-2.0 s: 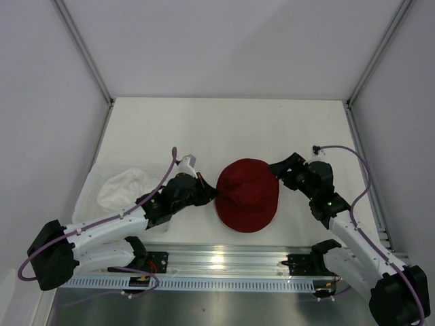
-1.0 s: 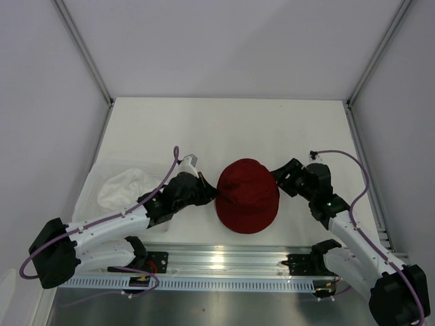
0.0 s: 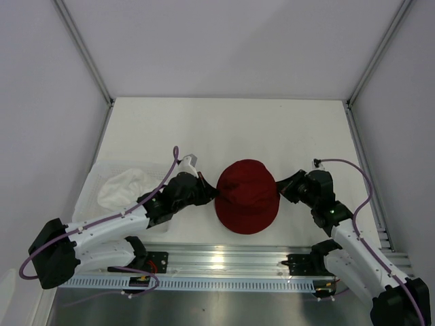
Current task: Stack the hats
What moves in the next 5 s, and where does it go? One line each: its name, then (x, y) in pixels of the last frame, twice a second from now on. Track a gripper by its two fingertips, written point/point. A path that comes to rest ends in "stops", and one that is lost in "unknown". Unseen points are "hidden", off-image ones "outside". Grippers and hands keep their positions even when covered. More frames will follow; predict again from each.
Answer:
robot's left gripper: (218, 191)/(218, 191) (216, 191)/(216, 191) (216, 191)/(216, 191) (216, 191)/(216, 191) (216, 190)/(216, 190) (217, 190)/(217, 190) (217, 190)/(217, 190) (215, 190)/(215, 190) (216, 193)/(216, 193) (178, 184)/(200, 179) (125, 191)/(143, 173)
robot's right gripper: (273, 184)/(273, 184) (281, 184)/(288, 191) (274, 188)/(279, 195) (273, 188)/(276, 194) (274, 195)/(277, 202) (272, 195)/(274, 200) (273, 198)/(273, 198) (274, 201)/(274, 201) (279, 212)/(279, 212) (291, 182)/(304, 191) (289, 183)/(304, 193)

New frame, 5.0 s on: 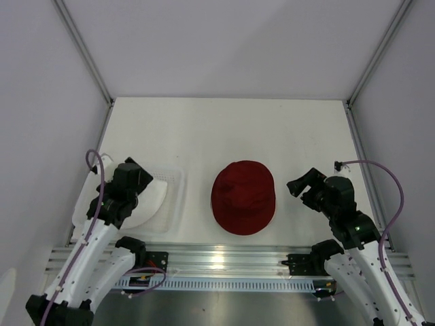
white bucket hat: (133, 197) (133, 197) (133, 197) (133, 197) (133, 197) (133, 197) (137, 190) (177, 175) (224, 168) (241, 175) (246, 176)
robot's left gripper: (125, 191)/(143, 173) (130, 179)/(141, 170) (139, 177)/(141, 175) (137, 165)/(137, 165) (131, 178)/(151, 167) (133, 178)/(140, 174) (139, 169)/(139, 169) (173, 153)/(173, 153) (221, 150)/(221, 150) (244, 155)/(244, 155) (250, 158)/(250, 158)
robot's right gripper: (289, 183)/(304, 193) (285, 183)/(300, 192) (286, 182)/(301, 191) (287, 177)/(302, 186) (288, 176)/(303, 185) (287, 176)/(302, 185) (288, 174)/(303, 183) (288, 148)/(301, 156) (281, 152)/(286, 158) (275, 159)/(275, 169) (273, 160)/(273, 162)

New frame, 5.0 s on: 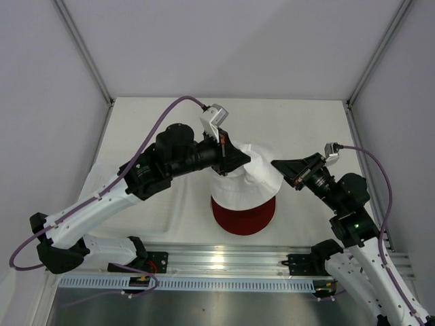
white bucket hat: (246, 177) (249, 187) (251, 189) (251, 190) (251, 190) (251, 189) (255, 183) (252, 185) (249, 190) (247, 195) (247, 195)
robot's left gripper: (250, 158)/(250, 158) (251, 176)/(251, 176) (243, 176)/(256, 185) (197, 181)/(213, 178) (210, 190)/(218, 182) (212, 192)/(219, 184) (217, 183)/(217, 183) (212, 183)/(212, 183) (212, 192)/(212, 192) (206, 205)/(206, 205) (194, 199)/(198, 199)
robot's right gripper: (273, 161)/(273, 161) (277, 178)/(277, 178) (282, 192)/(282, 192) (283, 192)/(283, 192) (283, 191)/(283, 191) (282, 191)/(282, 191) (284, 190)/(284, 190) (283, 187)/(283, 187) (278, 194)/(278, 194) (277, 197)/(286, 201) (289, 188)/(299, 196)

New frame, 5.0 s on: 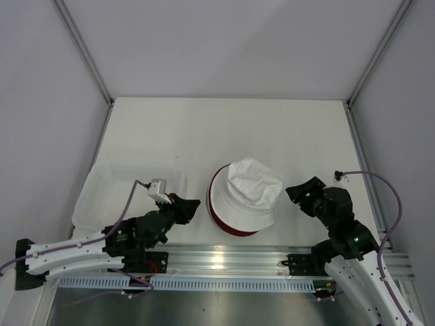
white bucket hat: (247, 195) (247, 195) (247, 195) (249, 194) (249, 194) (244, 197) (242, 199) (241, 199) stops
robot's left gripper: (196, 200)/(199, 200) (202, 203)/(213, 198) (212, 201)/(219, 196) (216, 199)/(219, 196) (214, 199)/(214, 199) (211, 208)/(211, 208) (207, 208)/(207, 208) (207, 208)/(207, 208) (204, 206)/(204, 206) (207, 205)/(207, 205) (203, 205)/(203, 205)
robot's right gripper: (288, 188)/(298, 196) (286, 178)/(296, 186) (283, 172)/(292, 180) (281, 172)/(290, 179) (281, 172)/(290, 179) (281, 173)/(290, 180) (275, 179)/(282, 185) (270, 183)/(273, 188) (272, 188)/(272, 188) (271, 195)/(271, 195) (273, 195)/(273, 195)

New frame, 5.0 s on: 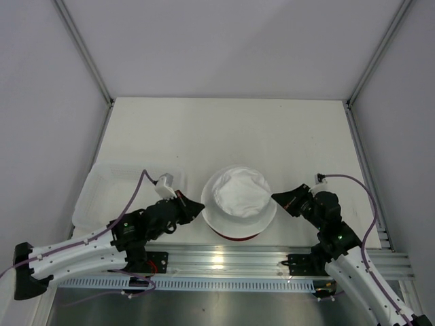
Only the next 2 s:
robot's left gripper: (202, 205)/(202, 205) (166, 182)/(186, 176) (154, 172)/(173, 164) (151, 182)/(170, 177) (146, 188)/(166, 182)
robot's right gripper: (274, 195)/(274, 195) (287, 158)/(307, 166) (292, 155)/(316, 165) (292, 163)/(315, 172) (296, 162)/(320, 172)

